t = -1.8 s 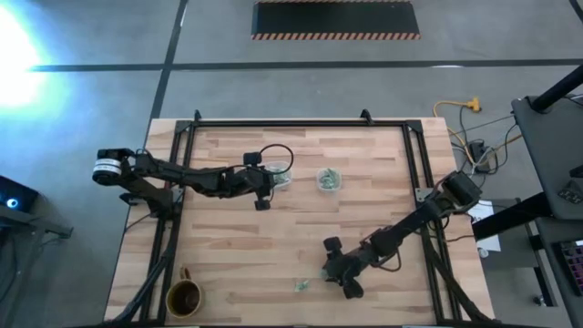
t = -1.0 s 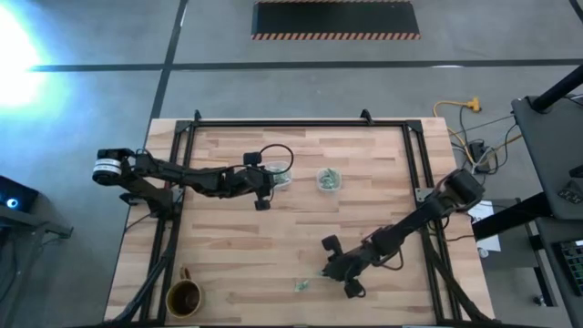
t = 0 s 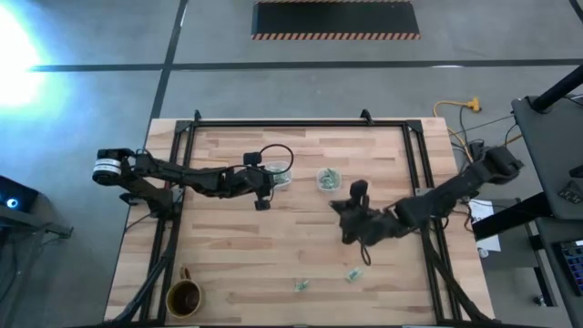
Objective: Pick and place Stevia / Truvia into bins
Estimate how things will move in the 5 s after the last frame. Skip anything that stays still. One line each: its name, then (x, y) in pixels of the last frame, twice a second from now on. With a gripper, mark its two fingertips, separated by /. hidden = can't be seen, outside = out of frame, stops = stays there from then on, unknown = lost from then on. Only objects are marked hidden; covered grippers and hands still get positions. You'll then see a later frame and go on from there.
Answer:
robot's left gripper: (275, 173)/(276, 181) (275, 173)/(276, 181) (275, 173)/(277, 180) (275, 173)/(277, 180) (275, 173)/(277, 181) (275, 173)/(277, 180) (276, 177)/(278, 184) (284, 197)/(284, 205) (291, 238)/(287, 246) (302, 261)/(296, 268) (307, 277)/(301, 283)
robot's right gripper: (331, 203)/(331, 202) (331, 177)/(332, 176) (336, 174)/(336, 172) (332, 175)/(332, 174) (333, 174)/(334, 173) (333, 174)/(334, 171) (329, 178)/(331, 171) (327, 186)/(328, 179) (331, 190)/(332, 184) stops

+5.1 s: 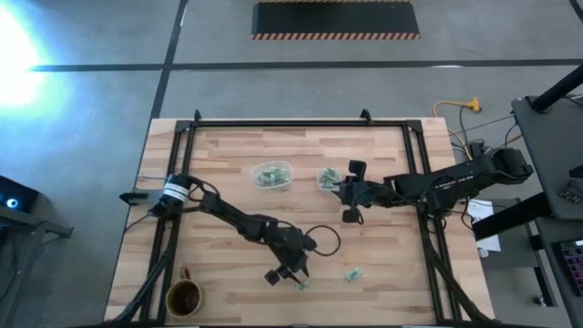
green sweetener packet: (302, 285) (302, 286) (304, 286) (304, 284) (303, 282) (302, 281) hidden hidden hidden (269, 188) (269, 180)
robot's left gripper: (308, 278)/(302, 284) (308, 282)/(302, 288) (311, 283)/(304, 289) (309, 281)/(304, 287) (308, 283)/(306, 285) (307, 280)/(306, 280) (305, 254)/(304, 255) (296, 226)/(295, 227) (285, 210)/(284, 211) (269, 190)/(270, 191) (268, 177)/(268, 178)

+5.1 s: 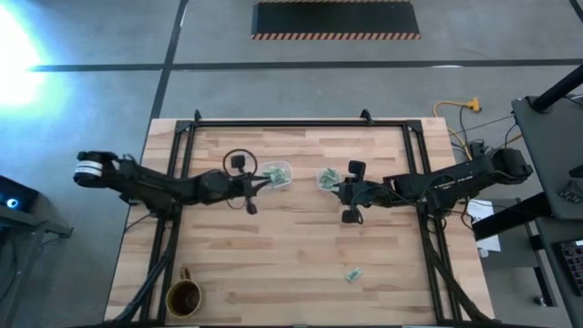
robot's left gripper: (269, 177)/(270, 178) (270, 165)/(270, 166) (271, 165)/(271, 165) (272, 165)/(273, 166) (270, 161)/(272, 166) (271, 163)/(273, 169) (272, 168)/(274, 173) stops
robot's right gripper: (332, 190)/(333, 186) (332, 190)/(333, 186) (332, 190)/(333, 186) (332, 190)/(333, 186) (333, 190)/(333, 187) (332, 197)/(332, 193) (336, 222)/(336, 218) (348, 246)/(347, 243) (357, 270)/(355, 266) stops

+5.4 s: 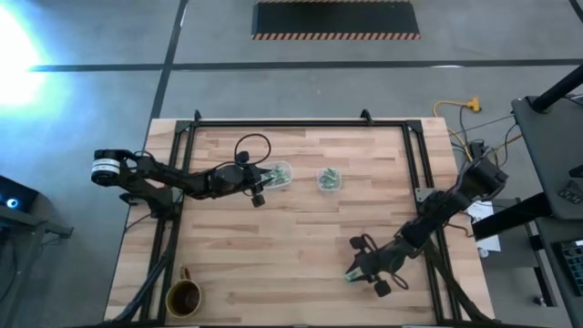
green sweetener packet: (353, 274) (353, 274) (352, 274) (351, 274) hidden hidden (332, 186) (329, 177) (330, 170) stops
robot's right gripper: (349, 281)/(346, 274) (349, 282)/(345, 272) (348, 279)/(346, 273) (347, 278)/(346, 277) (338, 264)/(338, 263) (328, 221)/(328, 220) (325, 199)/(325, 198) (324, 176)/(324, 176) (325, 168)/(326, 168) stops

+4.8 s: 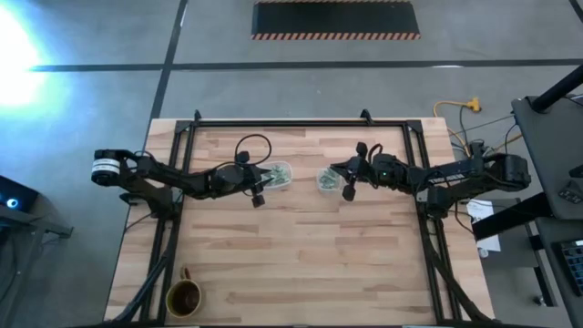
robot's left gripper: (271, 171)/(273, 176) (271, 171)/(273, 176) (271, 171)/(273, 176) (271, 171)/(273, 176) (271, 171)/(273, 176) (273, 165)/(275, 171) (256, 170)/(258, 177) (239, 170)/(240, 177) (235, 171)/(237, 177) (231, 172)/(232, 179) (226, 173)/(227, 180)
robot's right gripper: (330, 167)/(330, 166) (326, 169)/(326, 169) (323, 164)/(323, 164) (323, 168)/(323, 168) (323, 173)/(325, 166) (327, 177)/(327, 168) (345, 181)/(345, 172) (353, 182)/(353, 174) (355, 191)/(354, 183) (363, 190)/(363, 182) (371, 190)/(371, 182)

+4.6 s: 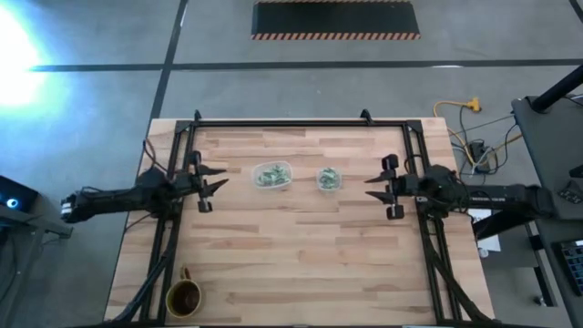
robot's right gripper: (365, 190)/(364, 182) (373, 190)/(372, 182) (379, 190)/(379, 181) (377, 188)/(377, 180) (372, 195)/(371, 187) (370, 197)/(369, 189) stops

